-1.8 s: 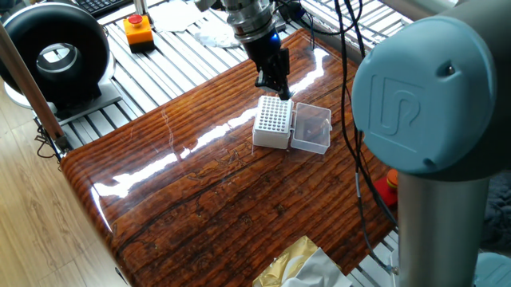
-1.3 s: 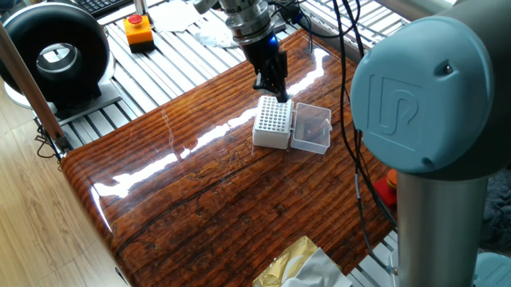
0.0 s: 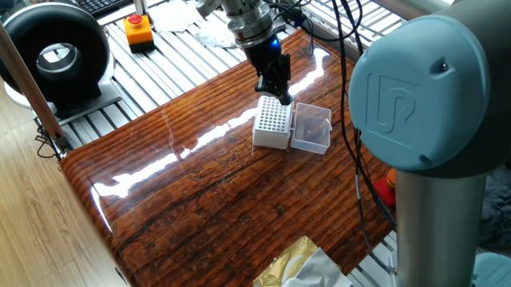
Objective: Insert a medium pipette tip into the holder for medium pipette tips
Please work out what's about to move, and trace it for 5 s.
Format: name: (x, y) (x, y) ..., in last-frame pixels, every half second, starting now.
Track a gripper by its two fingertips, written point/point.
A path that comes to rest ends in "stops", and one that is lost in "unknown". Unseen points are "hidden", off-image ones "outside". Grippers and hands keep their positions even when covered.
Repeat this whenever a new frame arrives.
gripper: (289, 103)/(289, 103) (289, 104)/(289, 104) (288, 105)/(288, 105) (286, 106)/(286, 105) (284, 106)/(284, 106) (280, 108)/(281, 108) (278, 109)/(281, 102) (283, 104)/(287, 93) (280, 106)/(286, 93) (276, 100)/(282, 87) (261, 91)/(266, 78)

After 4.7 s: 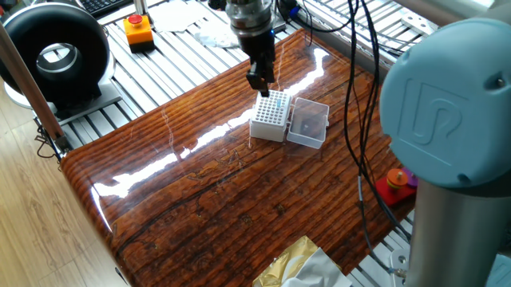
gripper: (269, 96)/(274, 83) (254, 87)/(259, 74) (244, 81)/(250, 70) (246, 77)/(248, 74) (246, 73)/(246, 73) (232, 67)/(232, 67) (222, 66)/(222, 66) (218, 67)/(219, 67) (218, 66)/(218, 65) (215, 59)/(215, 59) (207, 52)/(207, 51)

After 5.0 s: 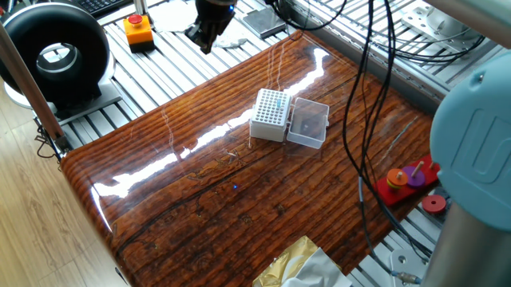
gripper: (208, 52)/(208, 52) (199, 48)/(200, 48) (205, 47)/(205, 47) (208, 48)/(208, 48) (207, 49)/(207, 49) (207, 49)/(207, 49) (205, 50)/(205, 49) (203, 50)/(203, 50) (200, 57)/(201, 57) (208, 72)/(208, 72) (218, 79)/(218, 78)

